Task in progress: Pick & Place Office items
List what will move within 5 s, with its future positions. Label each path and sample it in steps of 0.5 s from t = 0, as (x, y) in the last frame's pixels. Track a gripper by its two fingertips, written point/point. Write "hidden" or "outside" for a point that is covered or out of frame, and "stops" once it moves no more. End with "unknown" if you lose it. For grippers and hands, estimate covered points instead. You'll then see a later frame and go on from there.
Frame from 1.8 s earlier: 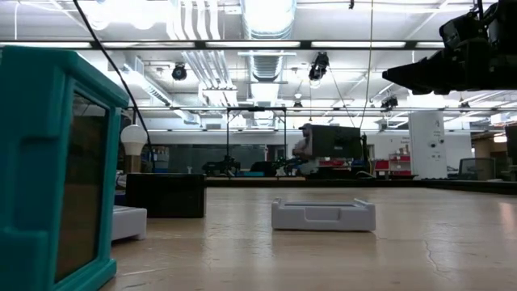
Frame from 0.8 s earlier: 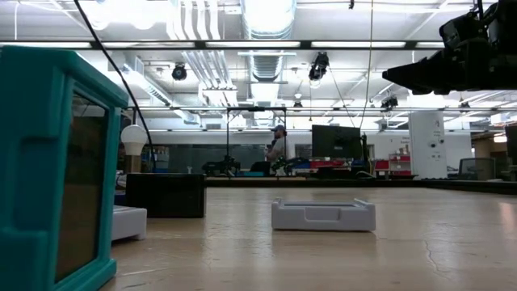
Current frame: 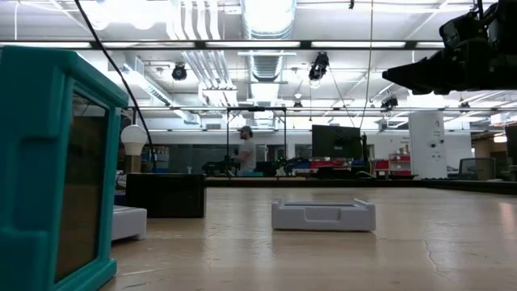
robot's left gripper: outside outside outside outside outside outside (107, 51)/(68, 22) (166, 61)/(152, 38) (189, 78)/(178, 56) (190, 130)/(178, 113) (180, 200)/(164, 198)

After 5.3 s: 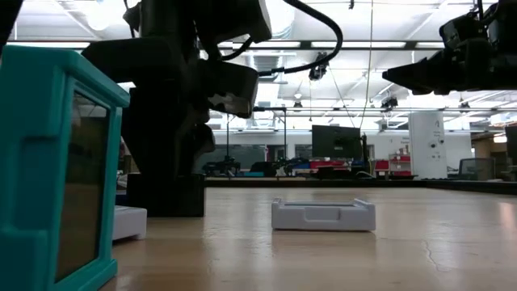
black rectangular box: (166, 196) (173, 194) (180, 192) (191, 190) (213, 173) (261, 127) (301, 76) (313, 48) (330, 22) (354, 5) (367, 0)
robot's left gripper: (177, 217)/(160, 215) (193, 206)/(186, 204) (200, 201)/(200, 200) (207, 199)/(208, 198) (227, 184)/(229, 182) (278, 138)/(280, 134) (318, 82)/(320, 76) (332, 48)/(332, 40) (349, 20)/(349, 10) outside outside

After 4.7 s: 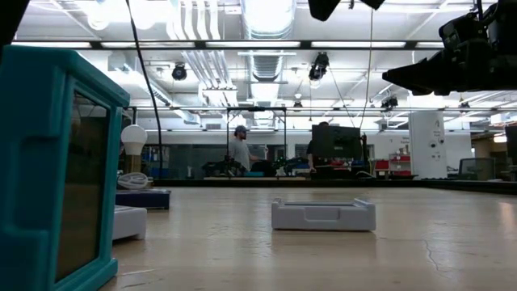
black rectangular box: (364, 0) (369, 0) (351, 0) (315, 2) (304, 8) (304, 0) (305, 0) (306, 5) (307, 8) stops
robot's right gripper: (386, 74)/(382, 77) (386, 76)/(382, 78) (387, 77)/(382, 80) (387, 77)/(382, 80) (387, 77)/(382, 80) (387, 77)/(382, 79) (386, 71)/(381, 79) (386, 60)/(381, 70) (392, 39)/(382, 49) (369, 17)/(357, 28) (325, 32)/(320, 39)

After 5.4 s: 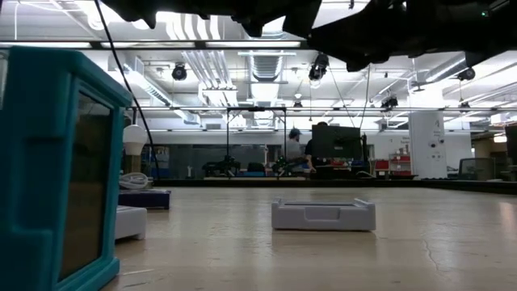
robot's right gripper: (307, 38)/(303, 45) (293, 33)/(291, 41) (291, 18)/(288, 33) (292, 18)/(288, 42) (290, 10)/(286, 38) (290, 15)/(286, 35) (288, 28)/(287, 33) (288, 29)/(288, 32) stops

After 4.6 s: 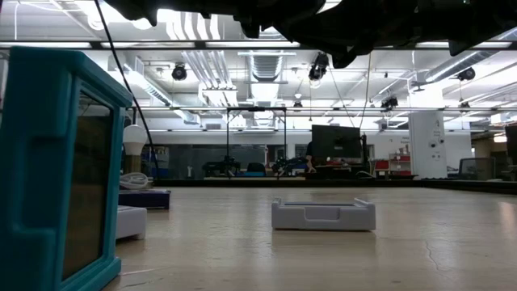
black rectangular box: (302, 13) (302, 13) (302, 13) (340, 37) (378, 60) (447, 60) hidden hidden hidden hidden hidden
robot's left gripper: (313, 2)/outside (313, 2)/outside (289, 1)/outside (235, 24)/(230, 6) (217, 44)/(209, 30) (222, 37)/(214, 23) (222, 36)/(214, 23) (223, 34)/(214, 23) (227, 27)/(219, 15) stops
robot's right gripper: (289, 32)/(288, 35) (289, 33)/(288, 36) (289, 33)/(288, 36) (292, 38)/(291, 42) (346, 76)/(346, 81) (464, 34)/(466, 43) outside outside outside outside outside

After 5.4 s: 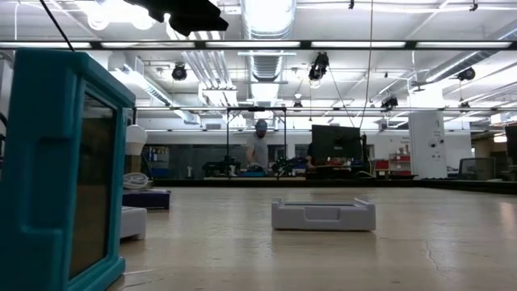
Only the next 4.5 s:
white plastic tray: (323, 216) (323, 216) (323, 216) (323, 216) (323, 216) (317, 215) (316, 205) (323, 200) (325, 199) (331, 184)
robot's right gripper: outside outside outside/(388, 19) (347, 74)/(348, 97) (322, 103)/(322, 121) (311, 200)/(314, 200) (302, 200)/(305, 198) (322, 228)/(325, 221) (317, 226)/(319, 222) (317, 224)/(318, 222)

